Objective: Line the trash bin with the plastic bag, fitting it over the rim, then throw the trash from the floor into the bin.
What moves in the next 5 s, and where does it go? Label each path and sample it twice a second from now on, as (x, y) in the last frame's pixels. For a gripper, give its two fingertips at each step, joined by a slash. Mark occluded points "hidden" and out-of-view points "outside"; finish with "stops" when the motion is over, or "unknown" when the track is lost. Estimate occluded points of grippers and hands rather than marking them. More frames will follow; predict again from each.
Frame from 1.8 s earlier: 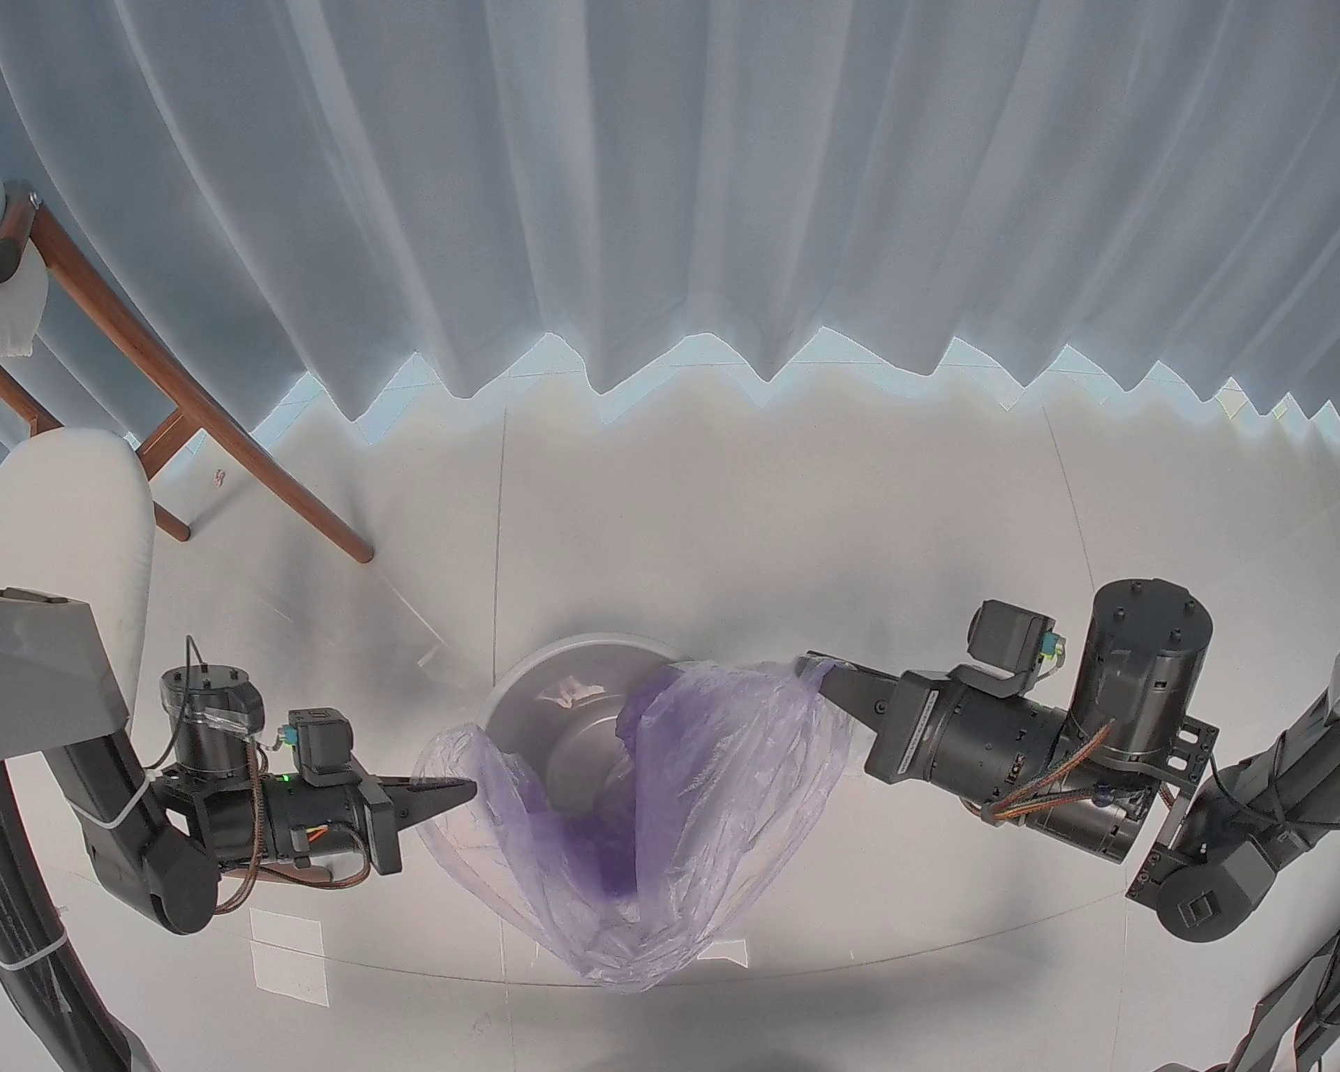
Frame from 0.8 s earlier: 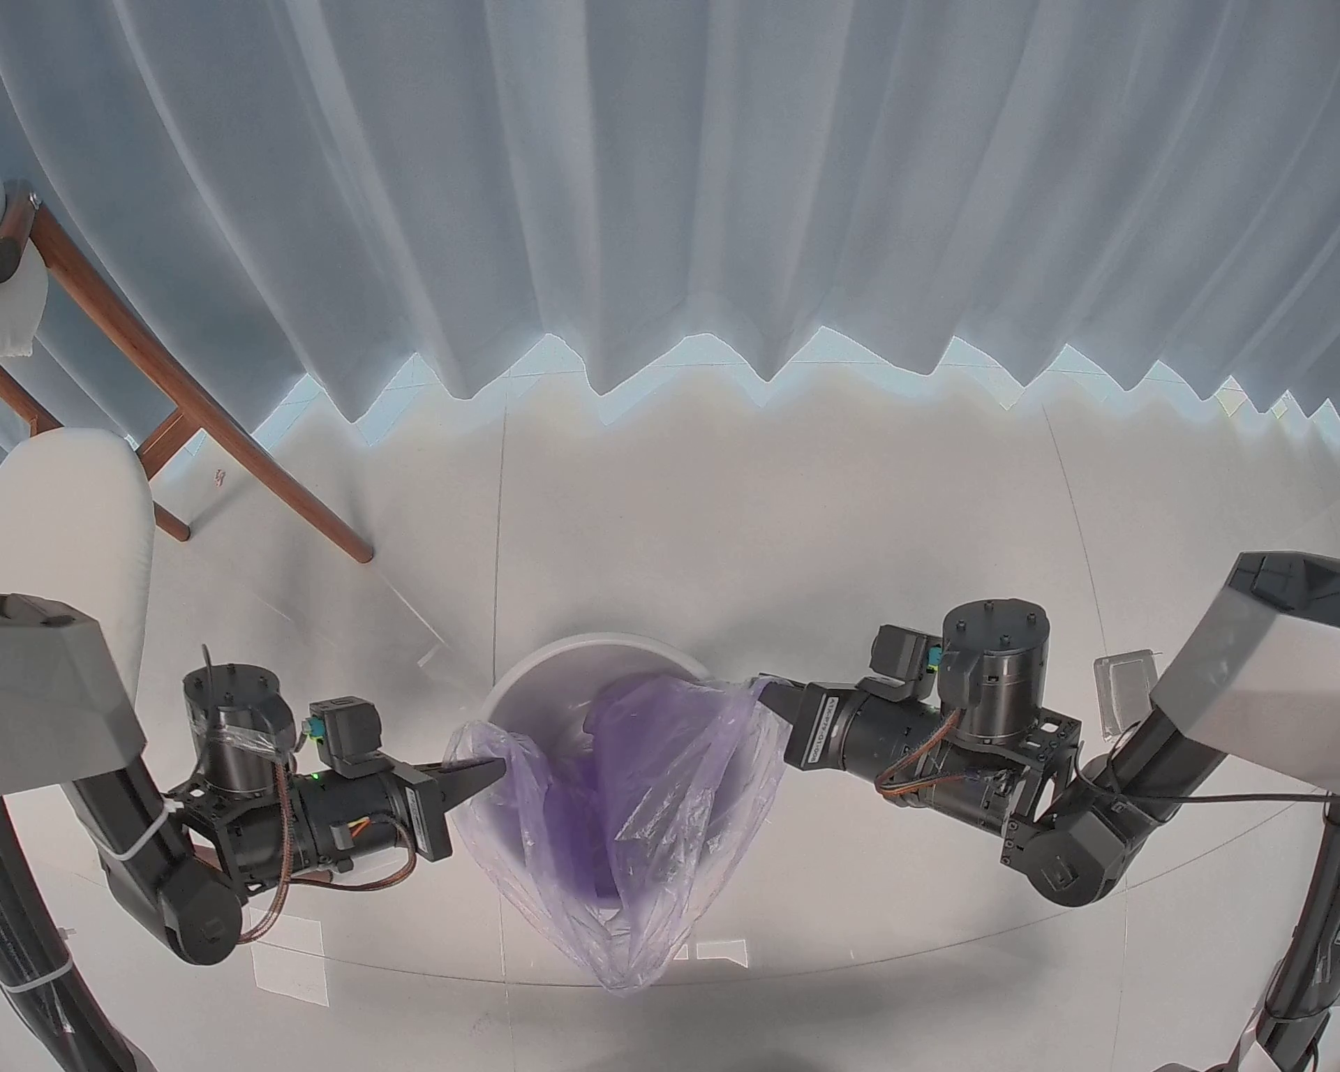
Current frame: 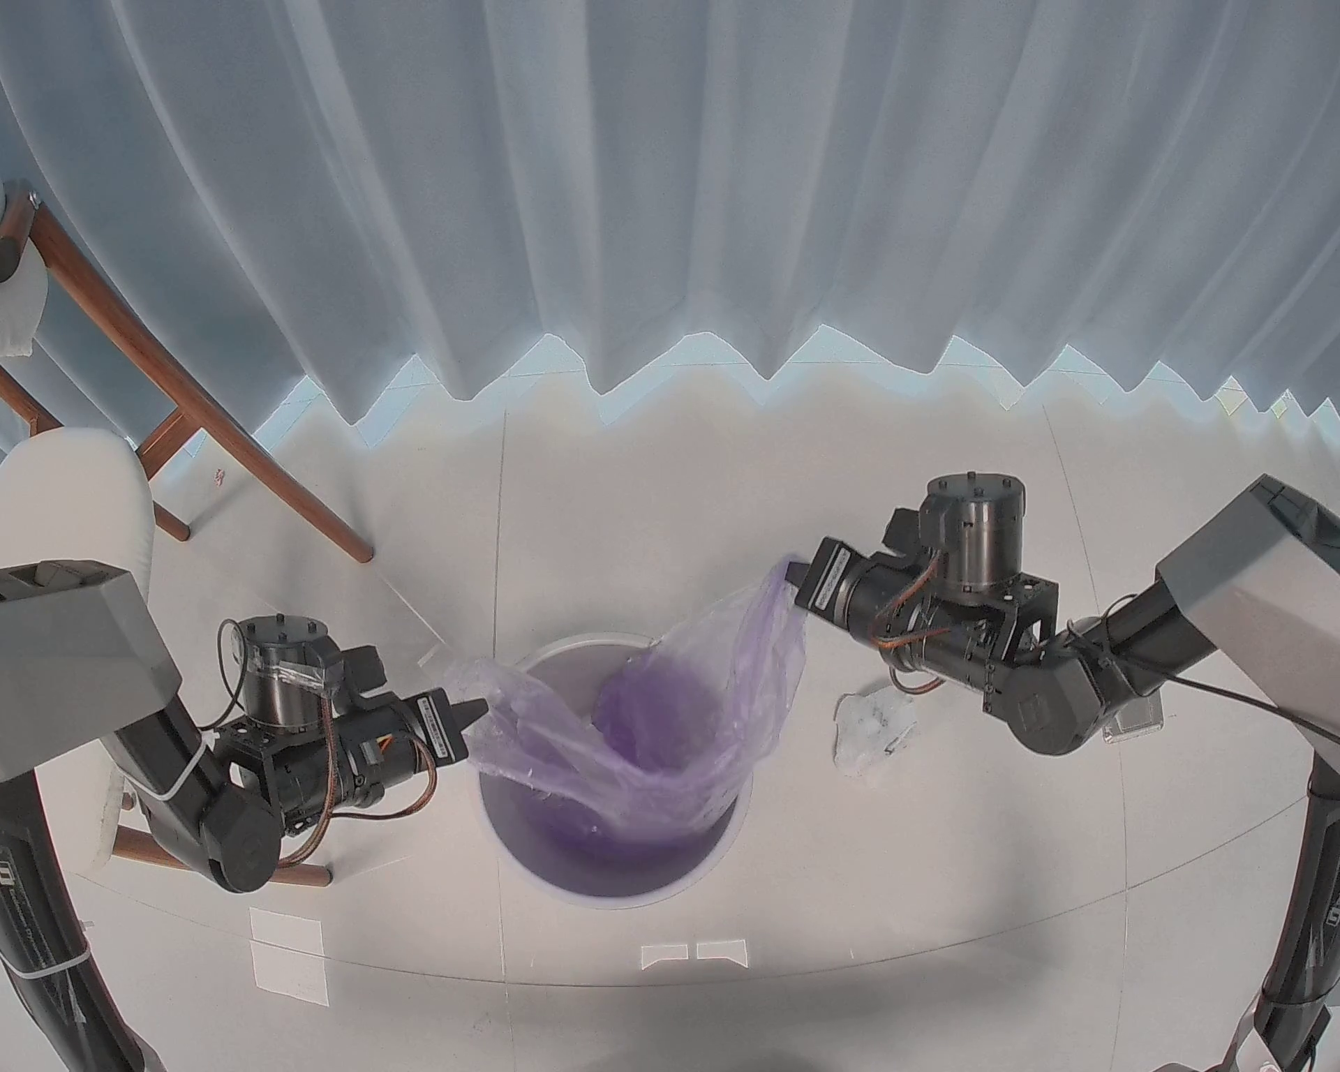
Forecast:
purple plastic bag: (645, 722) (620, 671) (616, 672) (622, 696) (623, 702) (624, 706) (624, 708) (624, 712) stops
robot's left gripper: (480, 704)/(484, 703) (440, 652)/(443, 650) (412, 670)/(416, 668) (407, 708)/(411, 706) (402, 757)/(406, 756) (405, 751)/(409, 750) (418, 749)/(422, 748) (419, 743)/(423, 743) stops
robot's right gripper: (786, 571)/(790, 573) (816, 522)/(820, 526) (835, 554)/(839, 557) (841, 603)/(845, 605) (852, 642)/(859, 646) (733, 661)/(808, 721) (626, 639)/(704, 719) (618, 656)/(695, 732) (609, 716)/(692, 788) (614, 687)/(691, 759) (659, 781)/(664, 785)

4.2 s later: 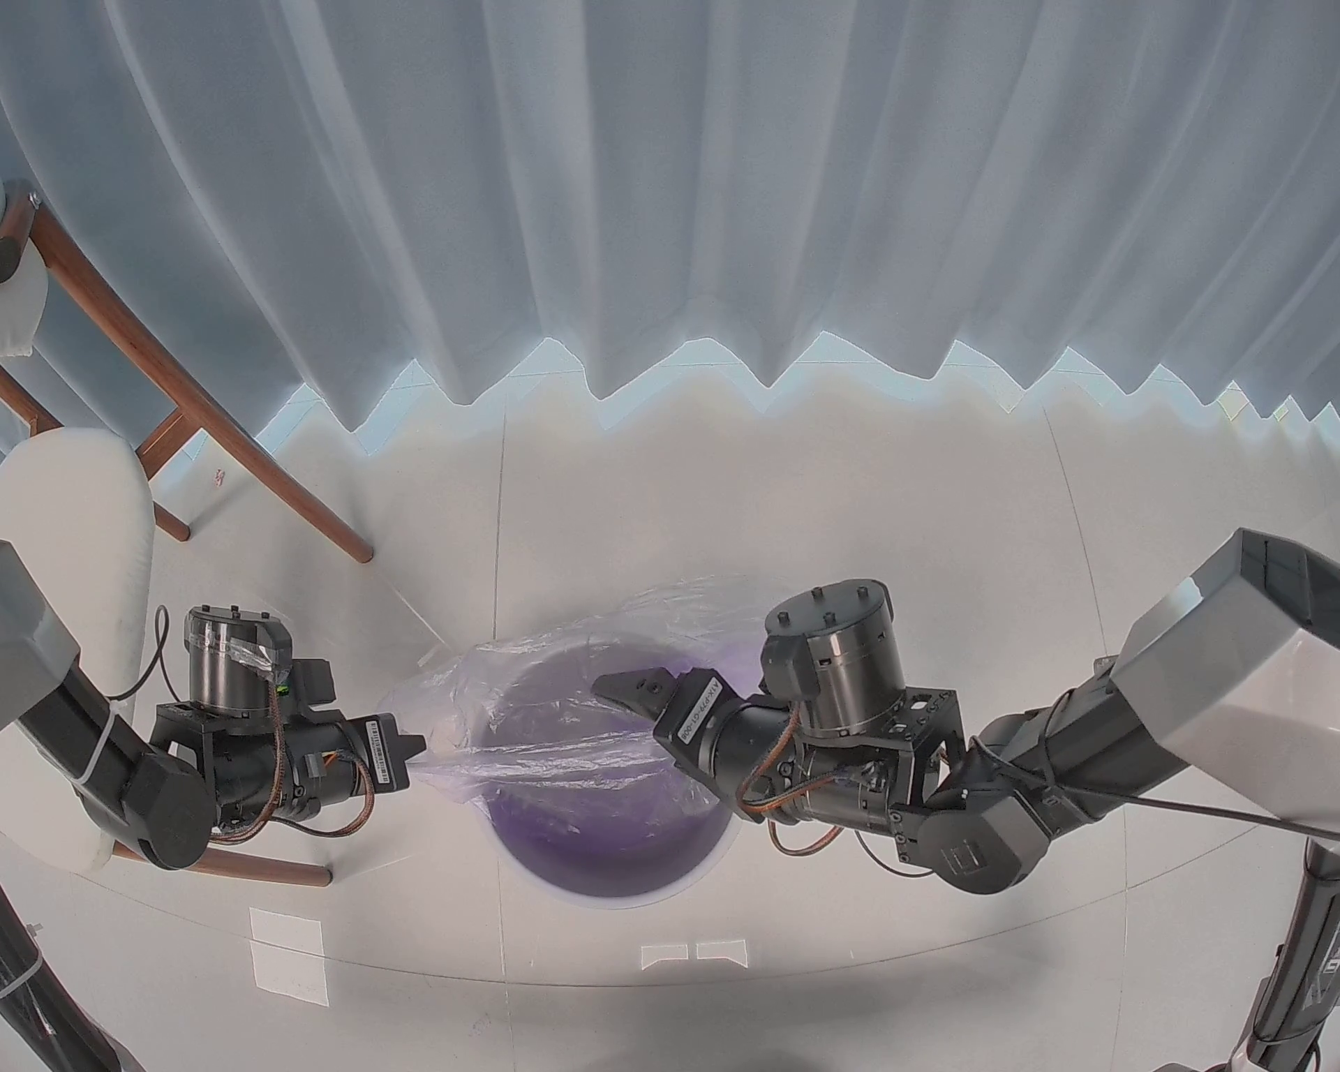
purple plastic bag: (624, 716) (626, 719) (627, 723) (628, 733) (628, 766) (628, 764) (631, 763) stops
robot's left gripper: (420, 744)/(424, 743) (416, 742)/(421, 741) (399, 724)/(433, 717) (328, 664)/(409, 634) (377, 661)/(460, 655) (478, 616)/(550, 633) (517, 618)/(589, 633) (564, 639)/(569, 639) (478, 652)/(482, 653) (482, 603)/(539, 610) (562, 630)/(638, 647)
robot's right gripper: (602, 691)/(682, 765) (646, 739)/(666, 756) (661, 802)/(667, 805) (654, 891)/(660, 893) (649, 960)/(655, 960) (635, 955)/(641, 955) (632, 954)/(639, 953) (633, 951)/(639, 951) (636, 933)/(643, 933) (634, 920)/(641, 920) (632, 921)/(638, 921)

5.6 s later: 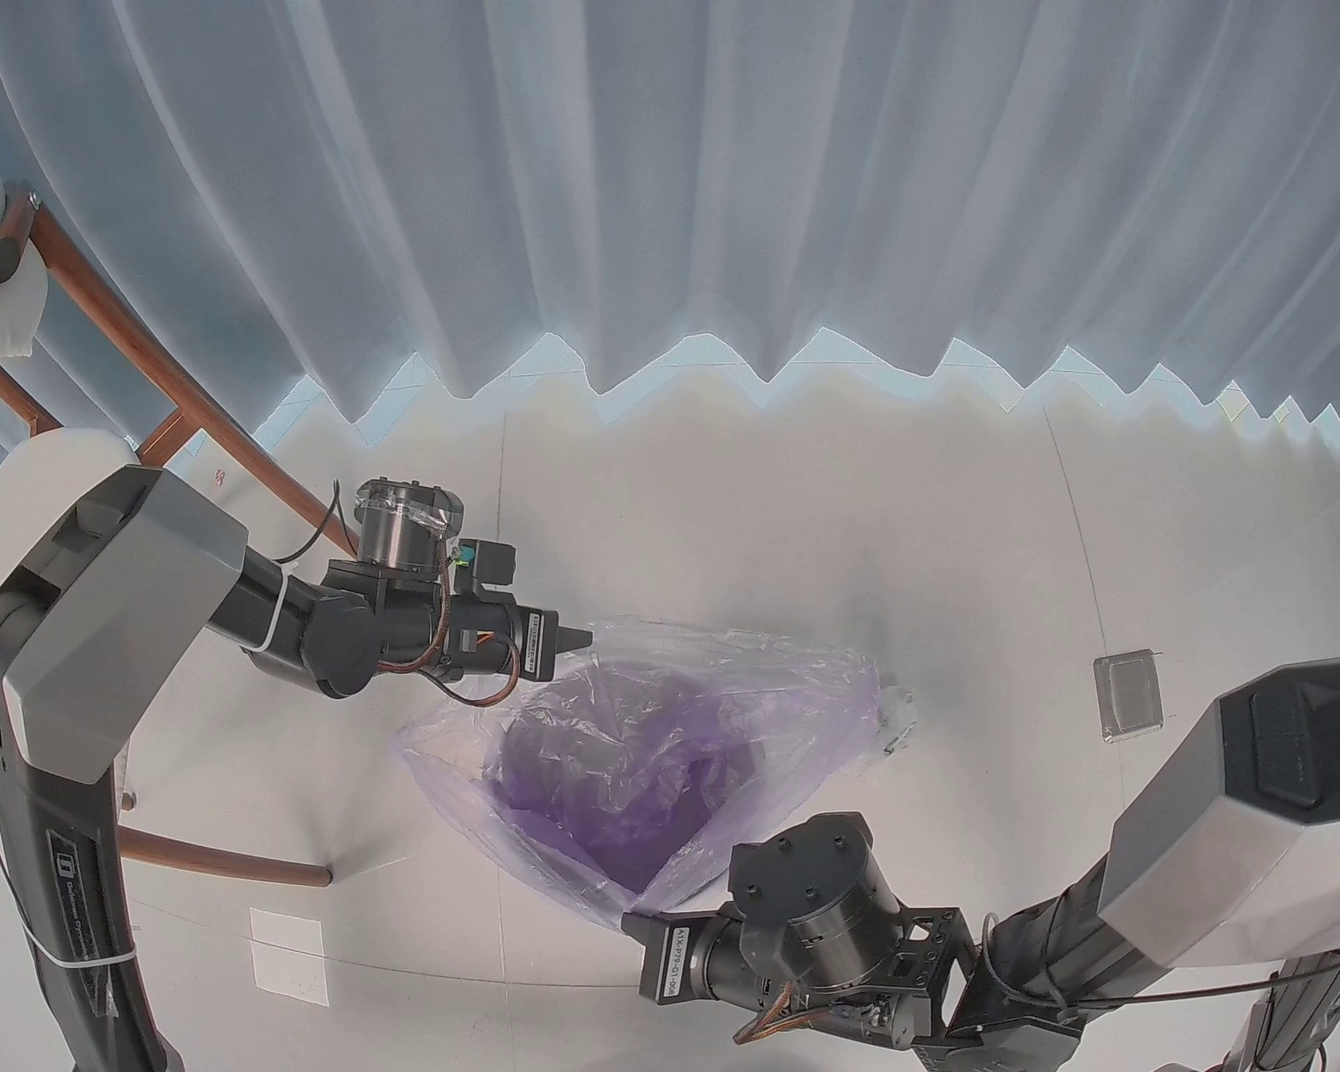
purple plastic bag: (634, 754) (620, 762) (599, 760) (603, 756) (609, 757) (610, 773) (610, 790) (611, 806) (605, 823) stops
robot's left gripper: (583, 636)/(587, 636) (507, 683)/(511, 684) (415, 781)/(420, 781) (402, 801)/(407, 801) (407, 814)/(412, 814) (408, 806)/(413, 807) (408, 835)/(414, 836) (410, 851)/(415, 852) (401, 852)/(406, 853) (382, 865)/(387, 866) (374, 877)/(378, 879)
robot's right gripper: (632, 922)/(639, 922) (677, 901)/(684, 901) (804, 765)/(809, 765) (817, 707)/(822, 708) (839, 708)/(843, 709) (841, 723)/(844, 724) (830, 752)/(833, 753) (818, 796)/(822, 797) (827, 797)/(831, 798) (840, 799)/(843, 800) (838, 827)/(842, 828)

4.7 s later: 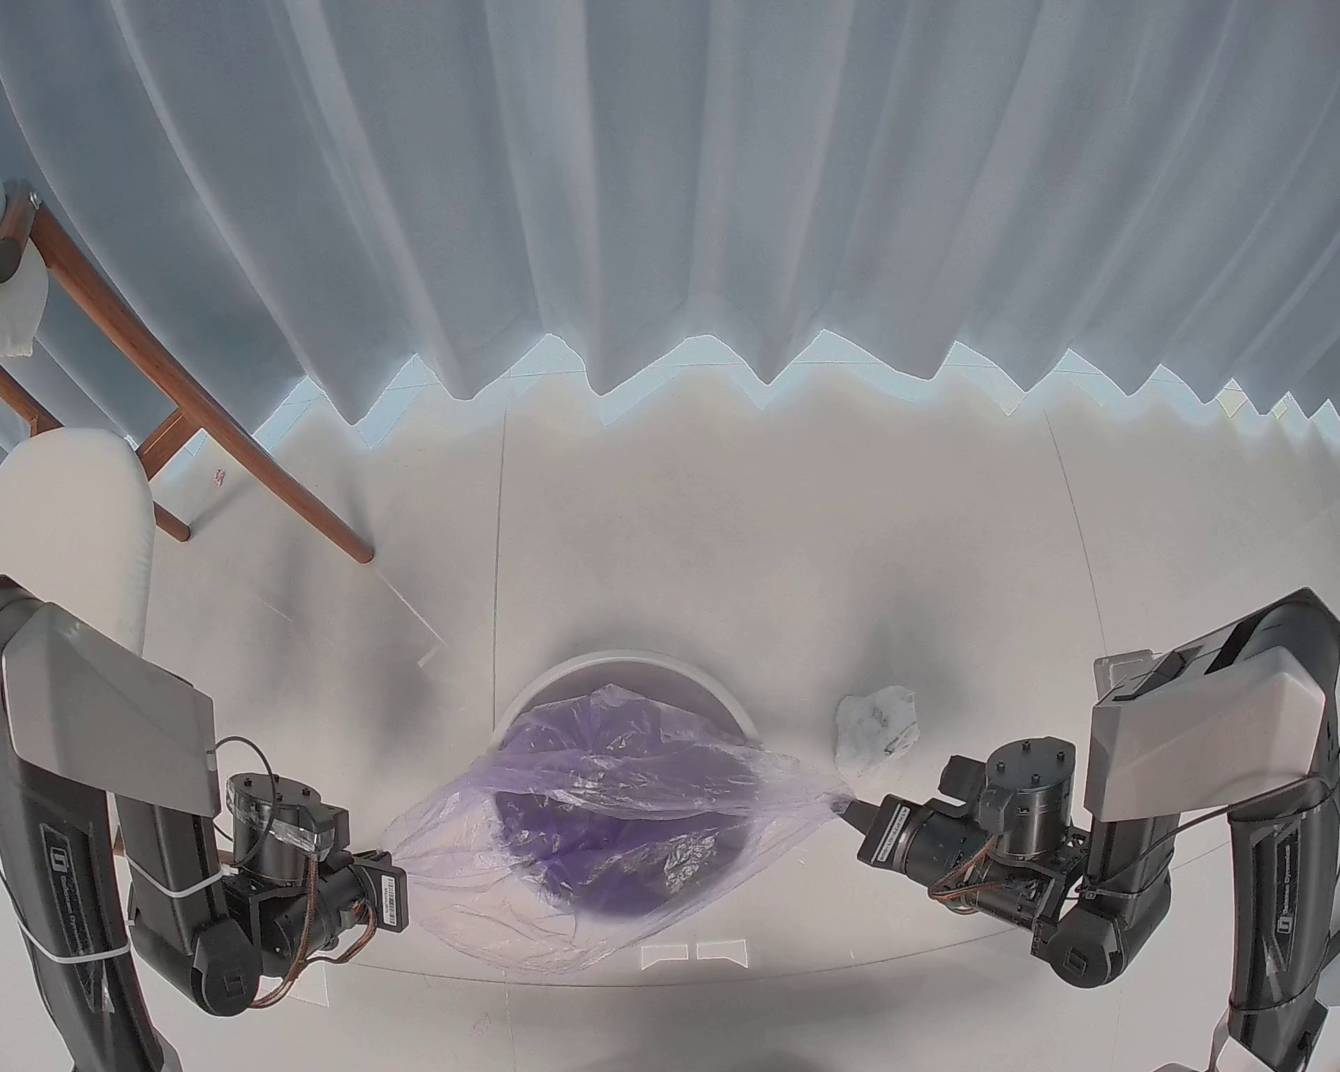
purple plastic bag: (603, 829) (603, 832) (603, 835) (609, 821) (616, 804) stops
robot's left gripper: (382, 858)/(387, 859) (374, 890)/(379, 892) (372, 884)/(377, 885) (384, 842)/(389, 843) (396, 794)/(401, 794) (400, 764)/(409, 765) (339, 754)/(436, 769) (352, 718)/(446, 783) (414, 748)/(470, 897) (453, 809)/(494, 965) (428, 775)/(493, 911)
robot's right gripper: (840, 809)/(843, 810) (834, 839)/(838, 840) (835, 838)/(839, 838) (840, 817)/(844, 818) (846, 788)/(850, 789) (843, 769)/(856, 773) (827, 813)/(894, 819) (843, 864)/(920, 813) (803, 893)/(887, 808) (810, 908)/(900, 818) (696, 884)/(791, 802)

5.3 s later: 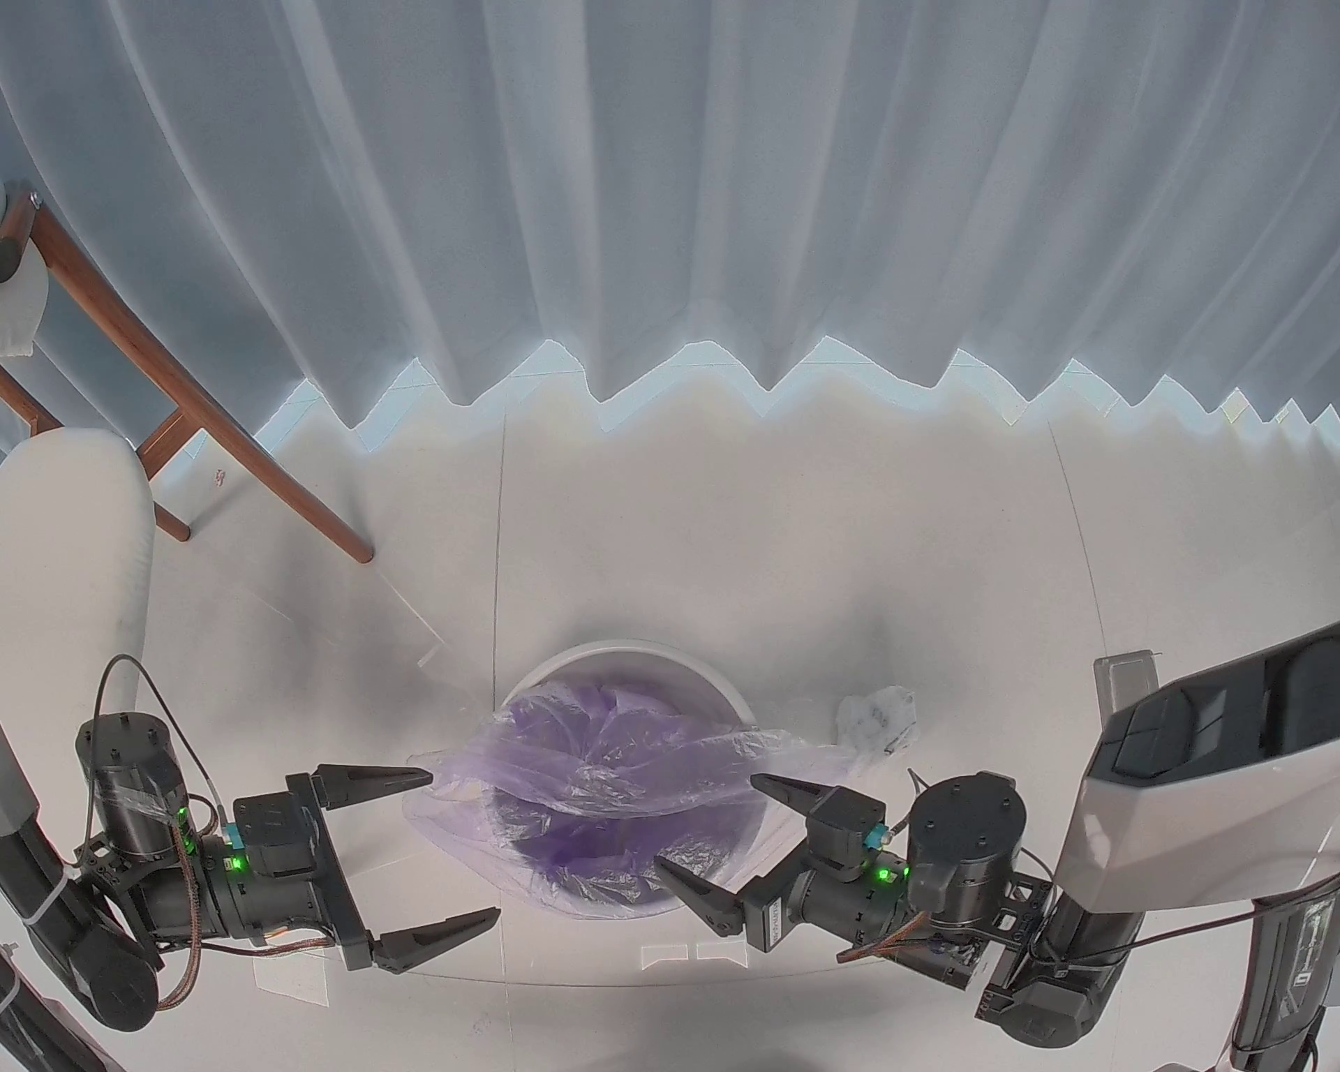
purple plastic bag: (624, 798) (624, 798) (624, 798) (624, 798) (624, 798) (624, 798) (624, 798) (622, 798) (620, 798) (616, 821) (606, 850)
round gray trash bin: (624, 777) (624, 777) (624, 777) (624, 777) (624, 777) (624, 777) (624, 777) (624, 777) (624, 777) (626, 814) (628, 870)
robot's left gripper: (430, 783)/(493, 913) (439, 797)/(500, 923) (435, 767)/(502, 885) (468, 796)/(530, 810) (523, 825)/(528, 719) (537, 856)/(545, 750) (538, 815)/(545, 714) (524, 751)/(525, 744) (510, 750)/(511, 745) (510, 750)/(510, 745) (510, 719)/(511, 714)
robot's right gripper: (664, 863)/(759, 788) (656, 824)/(751, 753) (687, 833)/(789, 764) (671, 792)/(768, 781) (649, 738)/(684, 822) (629, 758)/(662, 841) (662, 710)/(685, 795) (683, 749)/(685, 755) (696, 723)/(698, 728) (699, 723)/(700, 728) (707, 711)/(709, 716)

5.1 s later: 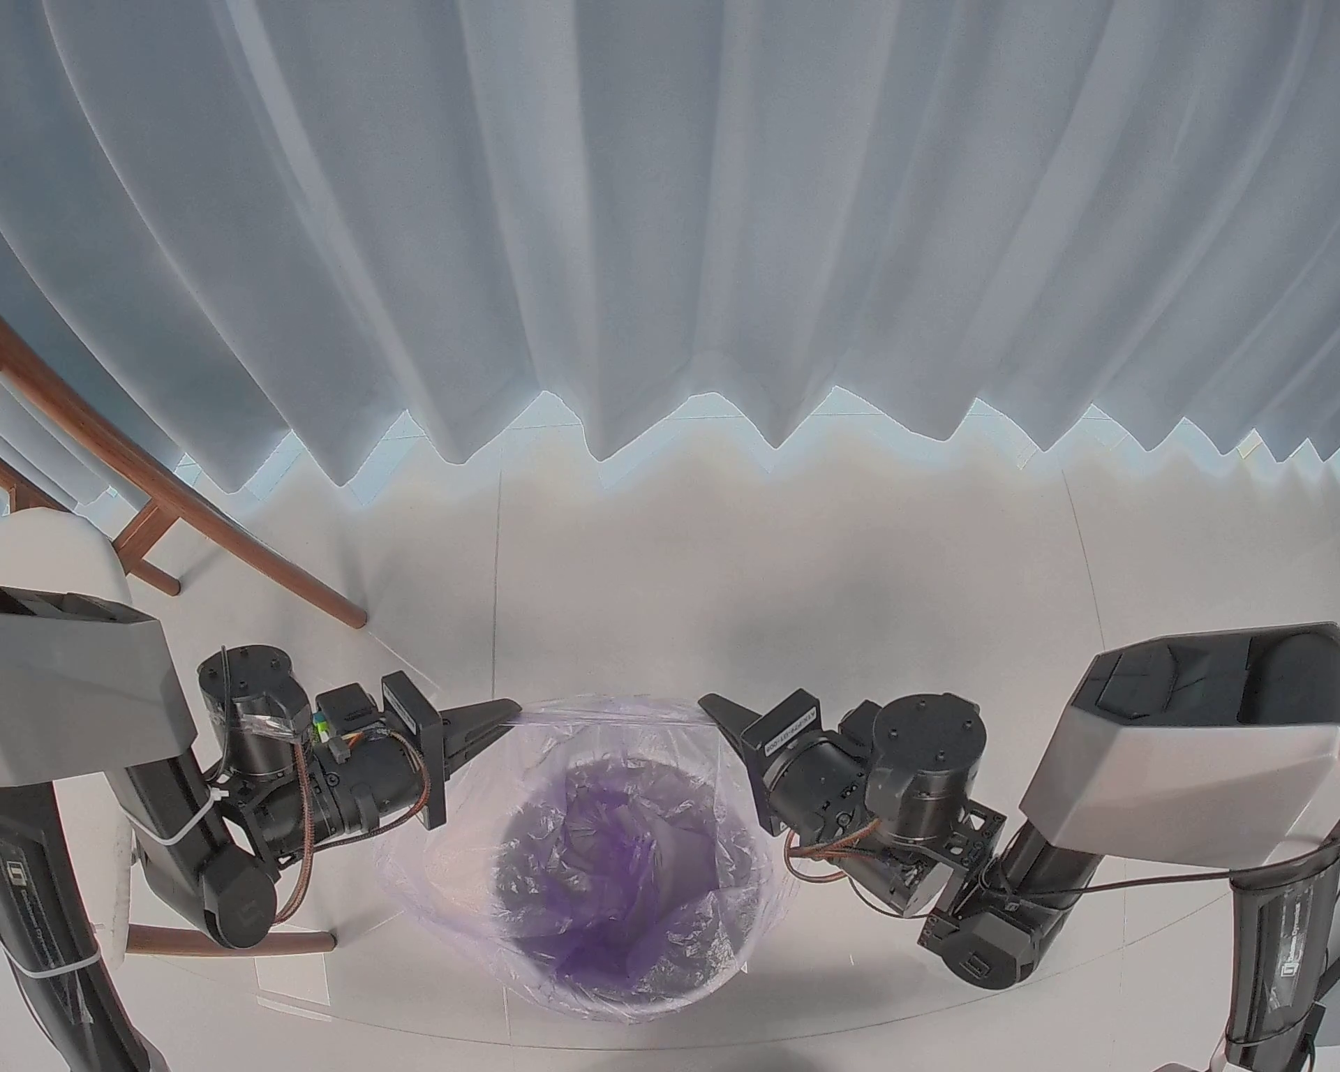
purple plastic bag: (603, 856) (604, 850) (605, 853) (607, 856) (609, 856) (611, 854) (611, 838) (609, 780) (603, 751) (586, 756) (586, 756)
round gray trash bin: (628, 882) (628, 882) (628, 882) (628, 882) (628, 882) (628, 879) (626, 864) (624, 803) (620, 776) (603, 781) (603, 781)
robot's left gripper: (513, 712)/(514, 707) (536, 707)/(537, 703) (534, 707)/(535, 702) (538, 715)/(539, 711) (538, 719)/(539, 715) (519, 743)/(541, 662) (454, 616)/(461, 531) (408, 589)/(416, 520) (357, 516)/(346, 448) (339, 488)/(304, 420) (352, 504)/(316, 440)
robot's right gripper: (711, 704)/(713, 709) (709, 683)/(711, 688) (702, 711)/(704, 715) (695, 711)/(706, 726) (697, 685)/(751, 763) (730, 692)/(780, 768) (744, 722)/(801, 787) (727, 764)/(804, 801) (728, 771)/(837, 739) (643, 757)/(746, 753) (708, 720)/(801, 732)

